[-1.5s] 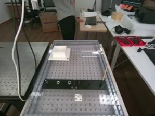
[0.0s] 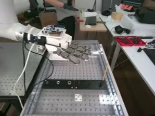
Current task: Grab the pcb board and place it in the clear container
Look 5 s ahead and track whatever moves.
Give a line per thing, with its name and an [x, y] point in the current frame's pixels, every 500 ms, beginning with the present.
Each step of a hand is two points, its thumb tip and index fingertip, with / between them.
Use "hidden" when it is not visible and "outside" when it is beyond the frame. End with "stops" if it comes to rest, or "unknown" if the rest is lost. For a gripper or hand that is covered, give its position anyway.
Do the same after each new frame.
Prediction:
five-fingered robot hand: [73, 48]/[91, 48] [72, 66]/[90, 70] [75, 78]/[86, 78] [77, 80]/[87, 78] [77, 80]/[86, 79] [78, 81]/[85, 79] [78, 81]/[85, 80] [78, 82]/[84, 81] [78, 82]/[84, 82] [79, 78]/[85, 78] [80, 54]/[86, 53]
human hand in black glove on the left: [75, 8]/[79, 10] [76, 14]/[80, 16] [79, 18]/[82, 20] [80, 19]/[83, 20] [80, 19]/[83, 21] [80, 19]/[83, 21] [80, 19]/[83, 21] [80, 20]/[83, 21] [80, 20]/[83, 21] [80, 16]/[82, 17] [81, 10]/[83, 11]

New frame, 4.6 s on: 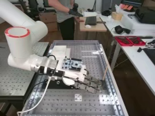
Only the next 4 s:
five-fingered robot hand: [79, 77]/[85, 77] [81, 48]/[86, 47] [83, 45]/[90, 44] [86, 48]/[93, 46] [88, 47]/[98, 45] [87, 35]/[101, 34] [82, 25]/[98, 26] [79, 17]/[96, 18] [76, 19]/[94, 19]
human hand in black glove on the left: [79, 14]/[82, 16] [81, 8]/[83, 9] [81, 9]/[84, 10] [82, 11]/[85, 12] [82, 10]/[85, 12] [79, 1]/[83, 2] outside outside outside
bare human hand on the right: [79, 23]/[84, 21] [79, 23]/[84, 21] [79, 23]/[84, 21] [79, 22]/[84, 21] [81, 22]/[86, 20] [86, 21]/[92, 20] [85, 20]/[91, 19] outside outside

